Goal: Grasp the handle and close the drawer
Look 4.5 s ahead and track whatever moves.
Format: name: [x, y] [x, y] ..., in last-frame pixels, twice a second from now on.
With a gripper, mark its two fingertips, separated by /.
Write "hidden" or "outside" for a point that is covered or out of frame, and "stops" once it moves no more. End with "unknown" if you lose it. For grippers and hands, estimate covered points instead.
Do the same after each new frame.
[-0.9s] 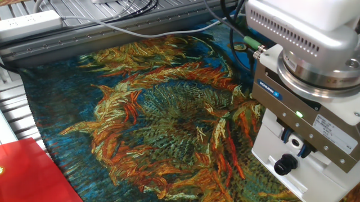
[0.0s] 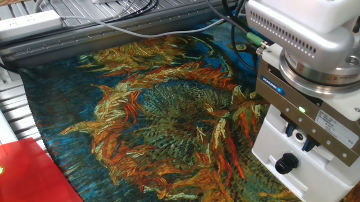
robot gripper with blue fingers: [288, 136]/[305, 150] [290, 137]/[307, 151] [290, 137]/[308, 151] [280, 130]/[322, 159] [268, 126]/[321, 160] [248, 115]/[306, 151] [203, 93]/[246, 125] [168, 116]/[181, 130] [156, 128]/[162, 134] [156, 116]/[161, 121]

